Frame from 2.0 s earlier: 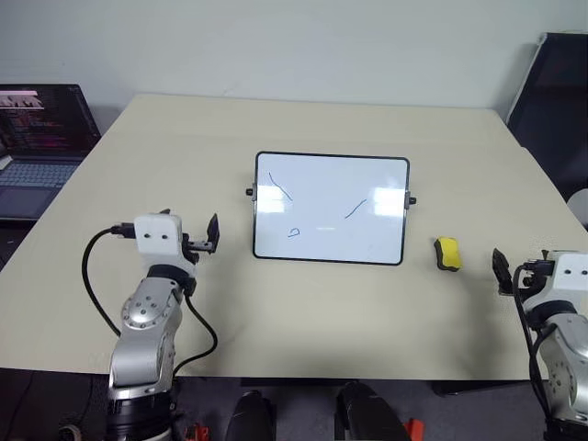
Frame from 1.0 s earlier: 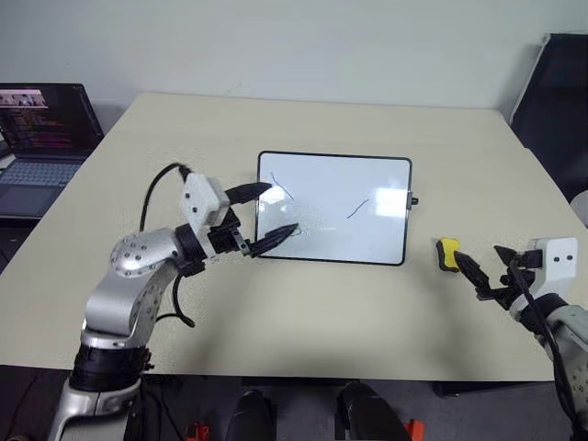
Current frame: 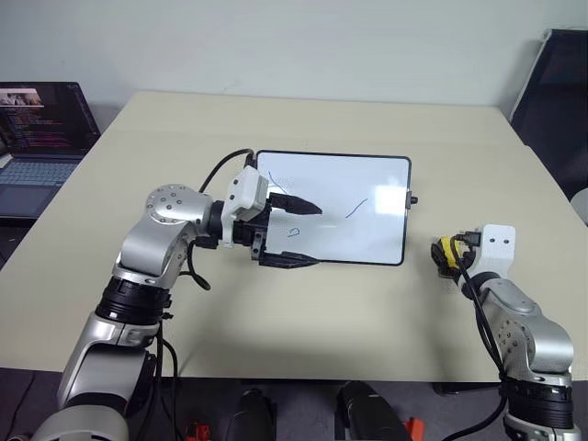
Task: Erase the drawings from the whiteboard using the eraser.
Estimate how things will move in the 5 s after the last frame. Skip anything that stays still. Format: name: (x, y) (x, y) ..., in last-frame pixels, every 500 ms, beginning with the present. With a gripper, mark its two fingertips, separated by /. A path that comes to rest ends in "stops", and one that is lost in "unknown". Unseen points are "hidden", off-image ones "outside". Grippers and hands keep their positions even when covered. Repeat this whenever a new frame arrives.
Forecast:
yellow and black eraser: (449, 255) (431, 250) (413, 246) (391, 225) (381, 205) (358, 222) (345, 241) (344, 260) (342, 260) (336, 250) (325, 235)
left gripper: (322, 212)/(321, 261) (305, 215)/(311, 260) (289, 218)/(302, 258) (272, 220)/(291, 257) (263, 222)/(284, 259) (262, 226)/(282, 263) (253, 232)/(275, 267) (221, 241)/(247, 270) (217, 242)/(245, 271) stops
right gripper: (434, 244)/(459, 243) (413, 242)/(438, 239) (393, 239)/(417, 235) (370, 220)/(393, 214) (368, 205)/(388, 197) (347, 224)/(364, 213) (332, 244)/(350, 231) (324, 264)/(342, 249) (321, 265)/(340, 248) (318, 255)/(334, 239) (312, 242)/(323, 224)

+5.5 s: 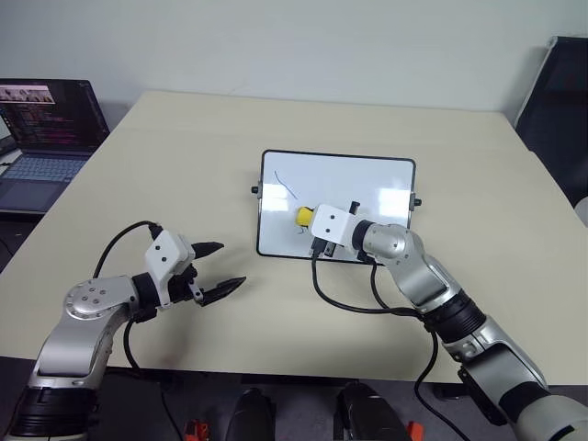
yellow and black eraser: (313, 220) (313, 222) (322, 239) (342, 219) (346, 224) (318, 201) (290, 178) (279, 175) (273, 176) (307, 208) (297, 199)
left gripper: (224, 245)/(246, 277) (227, 244)/(248, 277) (227, 243)/(249, 277) (223, 227)/(248, 257) (217, 215)/(245, 245) (218, 213)/(246, 242) (220, 210)/(247, 240) (223, 210)/(249, 239) (226, 209)/(251, 239) (229, 205)/(254, 236) (227, 198)/(252, 229)
right gripper: (307, 228)/(311, 209) (307, 231)/(311, 212) (314, 248)/(315, 229) (320, 221)/(341, 208) (324, 225)/(346, 212) (299, 203)/(320, 191) (275, 182)/(294, 169) (267, 181)/(283, 167) (264, 183)/(277, 167) (297, 213)/(310, 198) (288, 206)/(299, 190)

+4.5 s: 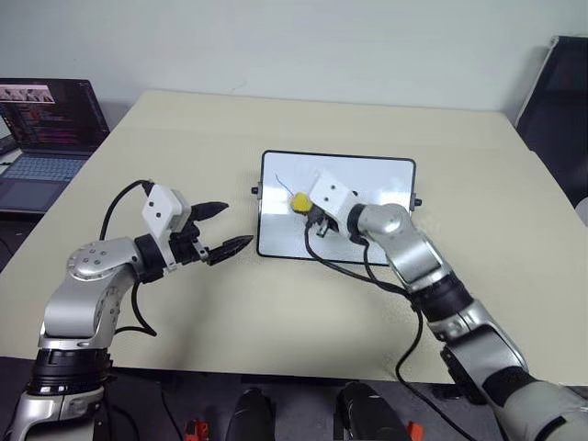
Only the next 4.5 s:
yellow and black eraser: (307, 208) (297, 199) (289, 184) (281, 177) (276, 170) (326, 185) (434, 252) (455, 256) (469, 255) (469, 256)
left gripper: (229, 205)/(254, 236) (227, 198)/(252, 229) (225, 195)/(251, 225) (223, 191)/(249, 221) (221, 187)/(248, 217) (229, 185)/(254, 215) (312, 212)/(326, 253) (344, 228)/(349, 271) (373, 234)/(372, 280) (369, 242)/(368, 288)
right gripper: (297, 213)/(310, 198) (288, 206)/(299, 190) (282, 192)/(288, 174) (274, 185)/(280, 166) (267, 177)/(275, 160) (309, 188)/(328, 175) (415, 249)/(438, 244) (439, 250)/(462, 246) (453, 245)/(481, 244) (449, 245)/(485, 244)

